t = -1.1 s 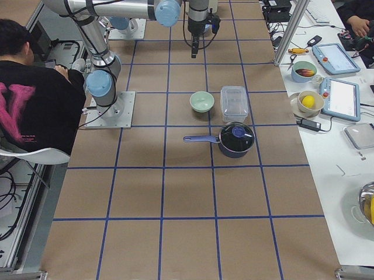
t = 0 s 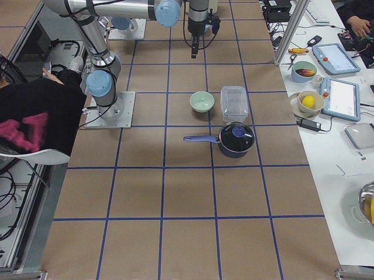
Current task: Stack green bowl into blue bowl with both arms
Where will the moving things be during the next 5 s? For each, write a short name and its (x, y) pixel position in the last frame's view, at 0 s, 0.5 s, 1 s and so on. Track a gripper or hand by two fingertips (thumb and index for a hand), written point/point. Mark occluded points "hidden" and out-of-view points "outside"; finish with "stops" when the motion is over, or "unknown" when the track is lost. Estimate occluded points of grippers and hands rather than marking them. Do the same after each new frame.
green bowl: (202, 101) (202, 101) (202, 101) (202, 101) (202, 101) (202, 101) (202, 101) (202, 100) (205, 93) (208, 80) (211, 65)
blue bowl: (200, 26) (200, 26) (200, 26) (201, 26) (204, 29) (207, 31) (210, 37) (210, 50) (211, 56) hidden hidden
left gripper: (193, 58)/(194, 55) (200, 77)/(200, 74) (206, 97)/(206, 93) (211, 114)/(211, 110) (207, 115)/(207, 111) (204, 116)/(204, 111) (202, 115)/(202, 111) (203, 112)/(203, 109) (206, 107)/(206, 104) (209, 94)/(209, 92) (211, 78)/(211, 75)
right gripper: outside outside outside (200, 33)/(200, 30) (204, 36)/(204, 33) (208, 39)/(208, 36) (211, 44)/(211, 42) (212, 57)/(212, 55) (212, 59)/(212, 56) outside outside
human hand on the left: (46, 73)/(43, 68) (46, 71)/(46, 69) (46, 70)/(48, 69) (46, 69)/(50, 69) outside outside outside (44, 69)/(49, 70) (43, 71)/(49, 71) (44, 71)/(50, 71) (46, 71)/(52, 70)

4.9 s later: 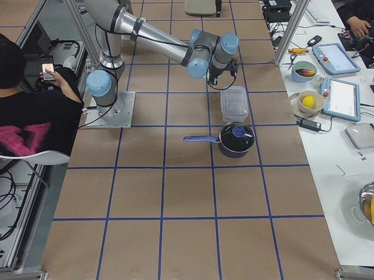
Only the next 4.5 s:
green bowl: (210, 69) (211, 53) (211, 52) (211, 54) stops
left gripper: (211, 83)/(211, 81) (212, 63)/(212, 61) (212, 61)/(212, 58) (212, 62)/(212, 59) (212, 63)/(212, 60) (210, 64)/(211, 60) (209, 65)/(210, 60) (204, 59)/(205, 55) (198, 52)/(200, 48) (198, 50)/(199, 47)
human hand on the left: (46, 71)/(52, 70) outside outside outside (47, 86)/(52, 85) stops

